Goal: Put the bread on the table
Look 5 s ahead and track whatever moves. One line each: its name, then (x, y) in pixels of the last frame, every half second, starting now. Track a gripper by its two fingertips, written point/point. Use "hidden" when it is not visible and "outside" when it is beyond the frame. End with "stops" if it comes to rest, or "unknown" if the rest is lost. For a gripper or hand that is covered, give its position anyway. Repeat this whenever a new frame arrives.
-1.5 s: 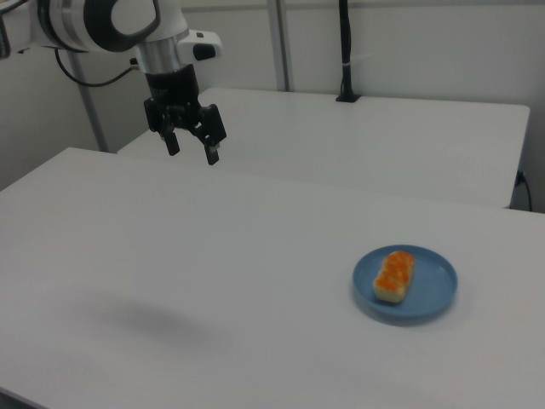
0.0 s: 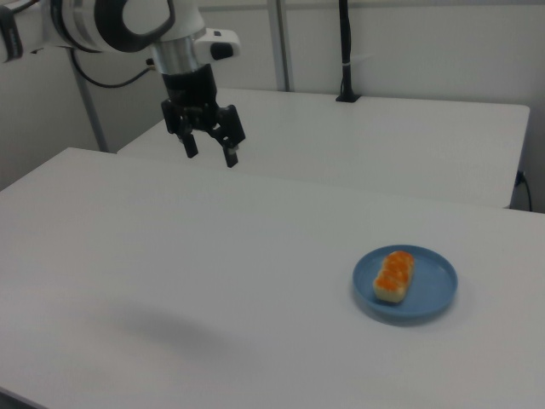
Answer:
golden bread roll: (394, 276) (394, 276) (395, 276) (397, 276) (399, 275) (403, 298) (407, 336) (411, 373) (411, 385) stops
gripper: (232, 163)/(196, 155) (313, 190)/(271, 185) (390, 234)/(347, 226) (411, 276)/(370, 266) (412, 293)/(379, 285) (416, 281)/(393, 275) (416, 308)/(387, 304) (430, 385)/(397, 380) outside/(394, 403) outside/(374, 397) (356, 313)/(307, 286)

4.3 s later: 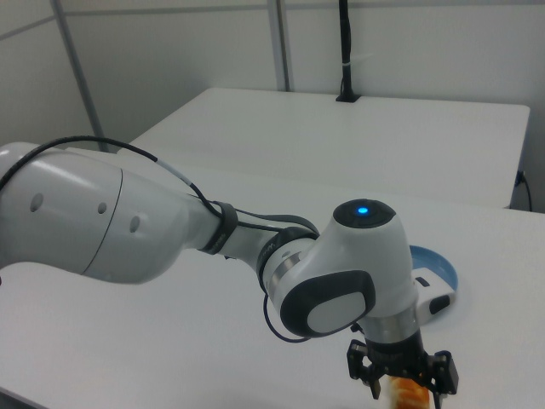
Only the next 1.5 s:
gripper: (439, 406)/(382, 396) (395, 375)/(340, 353) (297, 231)/(261, 204) (233, 176)/(204, 156)

